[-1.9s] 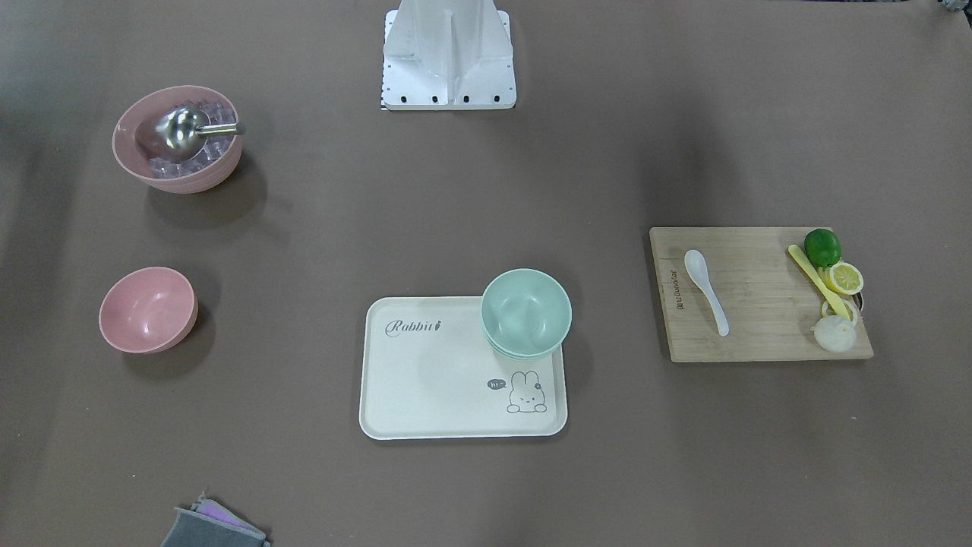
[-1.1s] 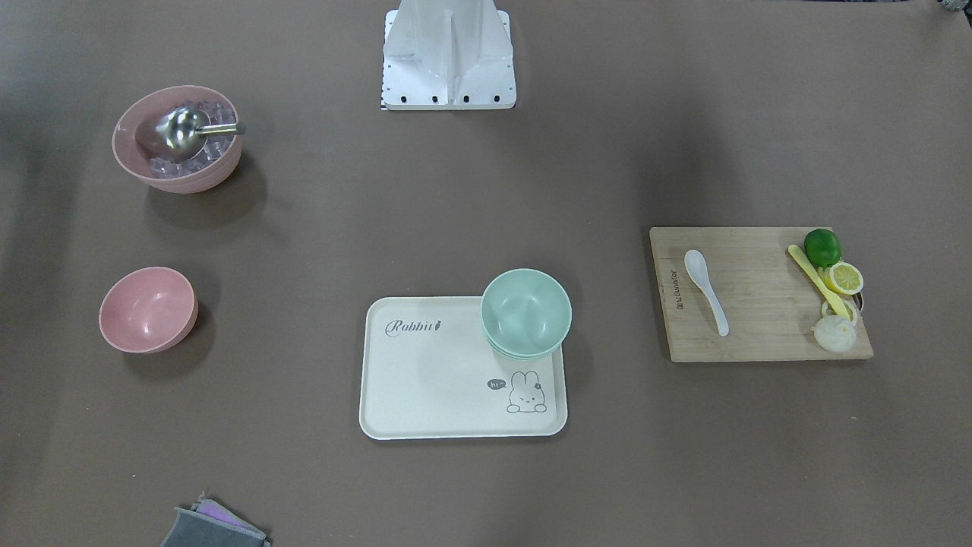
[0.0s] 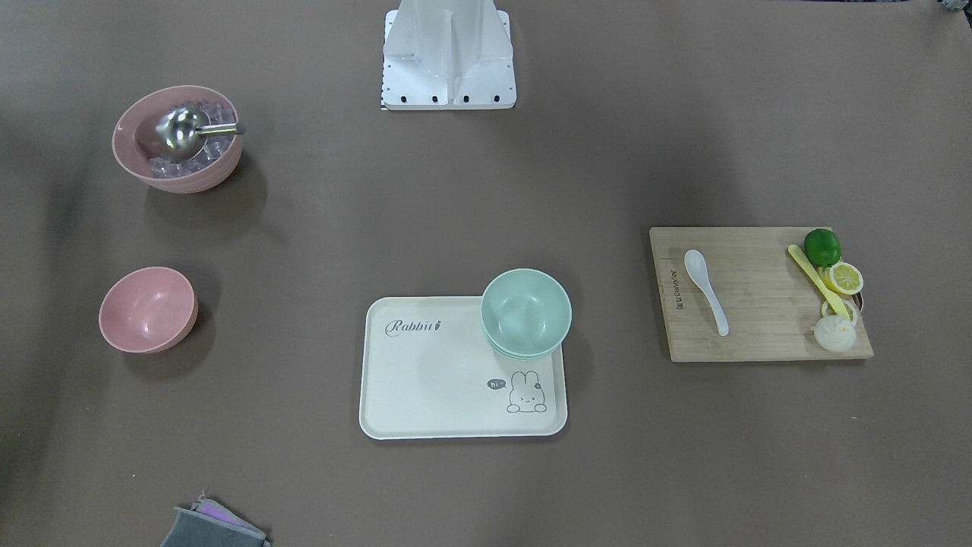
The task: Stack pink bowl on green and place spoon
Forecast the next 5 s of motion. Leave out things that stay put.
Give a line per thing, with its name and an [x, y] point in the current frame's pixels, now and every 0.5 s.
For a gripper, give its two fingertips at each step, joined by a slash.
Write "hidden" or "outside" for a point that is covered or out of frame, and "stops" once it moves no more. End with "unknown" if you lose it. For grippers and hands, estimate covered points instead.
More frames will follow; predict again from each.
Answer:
small pink bowl: [147, 310] [147, 310] [147, 310] [147, 310] [151, 311] [174, 318] [220, 321] [334, 312] [448, 303] [536, 297] [533, 301]
robot's right gripper: outside [93, 274]/[30, 288] [119, 311]/[75, 317] [112, 317]/[97, 319] [117, 316]/[105, 317] [128, 323]/[126, 323] [203, 346]/[201, 346] [325, 328]/[323, 329] [456, 296]/[454, 296] [493, 293]/[491, 293] [490, 295]/[488, 295]

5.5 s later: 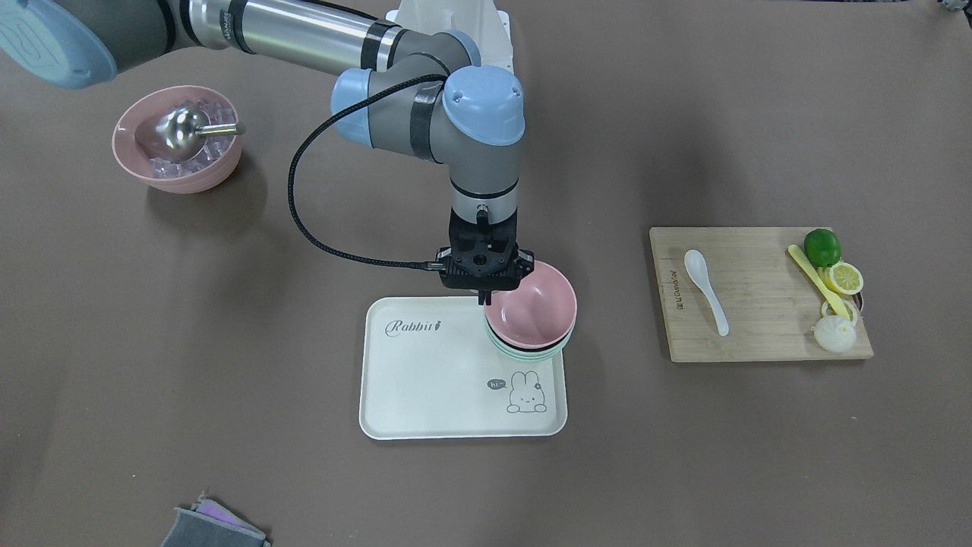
robot's left gripper: outside outside outside outside outside/[941, 241] [876, 280]/[826, 287] [772, 304]/[726, 315] [734, 311]/[705, 319] [720, 310]/[700, 315] stops
robot's right gripper: [487, 302]/[485, 302] [489, 308]/[487, 308] [491, 310]/[488, 310] [497, 320]/[454, 320] [400, 339]/[335, 346] [216, 360]/[144, 373] [34, 324]/outside outside outside stops

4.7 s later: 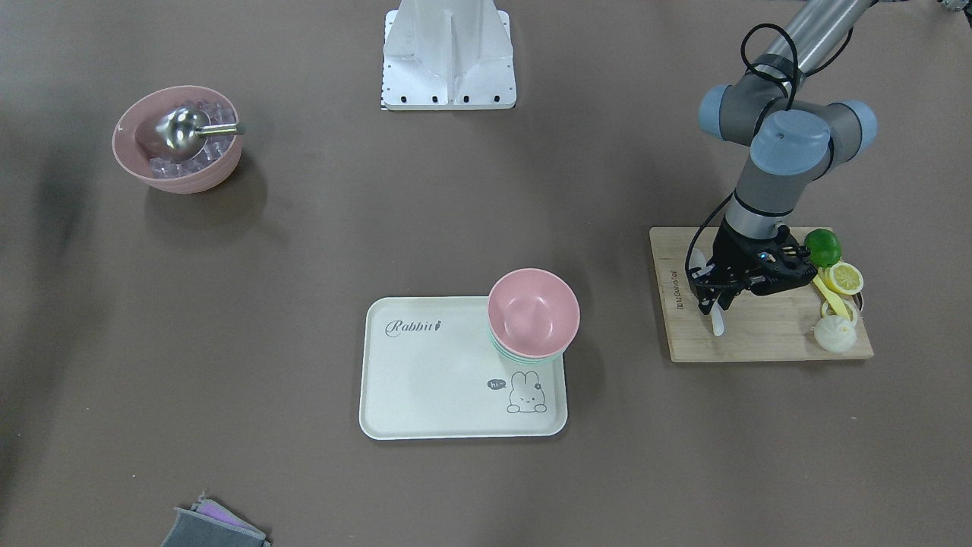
white soup spoon: [706, 289] [695, 287] [683, 286] [642, 292] [582, 303] [553, 314] [541, 325] [544, 334] stops
robot's left gripper: [719, 308]/[700, 313] [713, 309]/[702, 312] [701, 306]/[692, 308] [655, 312]/[646, 314] [588, 331]/[579, 335] [553, 341]/[544, 346] [554, 337]/[536, 345] [609, 303]/[555, 314] [774, 287]/[711, 285] [962, 235]/[893, 225] outside

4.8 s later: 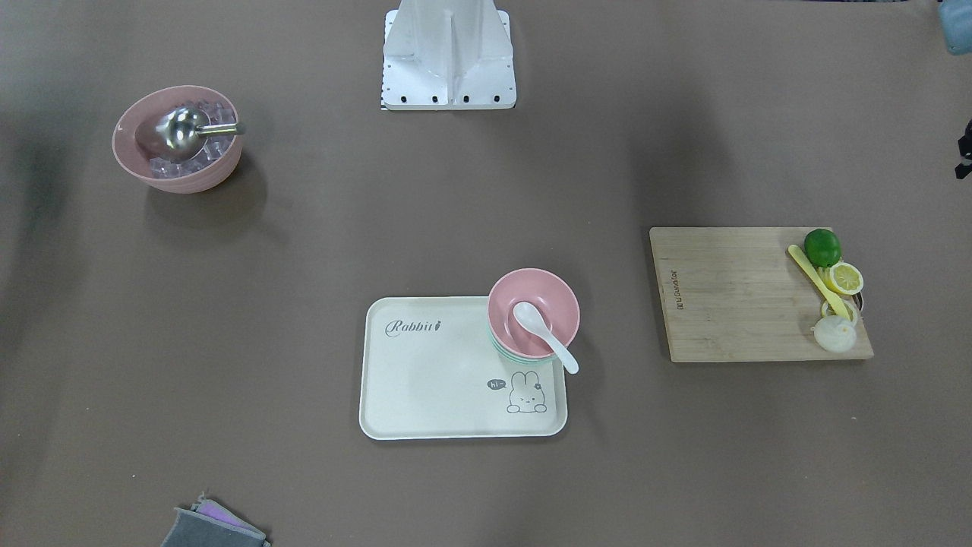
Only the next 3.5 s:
robot's left gripper: outside/[957, 178] outside outside outside outside outside outside outside

